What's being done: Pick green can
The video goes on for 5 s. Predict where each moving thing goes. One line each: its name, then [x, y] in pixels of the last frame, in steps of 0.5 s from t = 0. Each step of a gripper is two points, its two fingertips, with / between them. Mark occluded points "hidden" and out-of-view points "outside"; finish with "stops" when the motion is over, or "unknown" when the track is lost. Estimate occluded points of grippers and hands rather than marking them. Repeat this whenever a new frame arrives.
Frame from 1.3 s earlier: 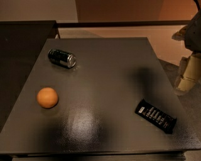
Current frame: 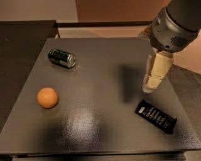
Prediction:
robot gripper: [147, 90]/[139, 36] [125, 86]/[120, 35] [102, 81]/[102, 33] [80, 77]/[85, 33] [64, 74]/[75, 32] [64, 74]/[75, 33] [61, 71]/[73, 33] [57, 67]/[72, 32] [53, 66]/[73, 36] [51, 67]/[75, 41] [50, 69]/[75, 45]

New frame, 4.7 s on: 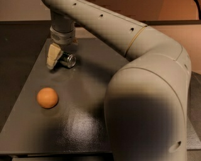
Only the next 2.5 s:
green can: [62, 58] [62, 58] [62, 58] [63, 56] [59, 50] [57, 46]
robot gripper: [50, 68]/[76, 43] [52, 69]/[73, 47] [58, 67]/[69, 53] [59, 64]/[69, 51] [56, 59]/[66, 45] [53, 55]/[64, 41]

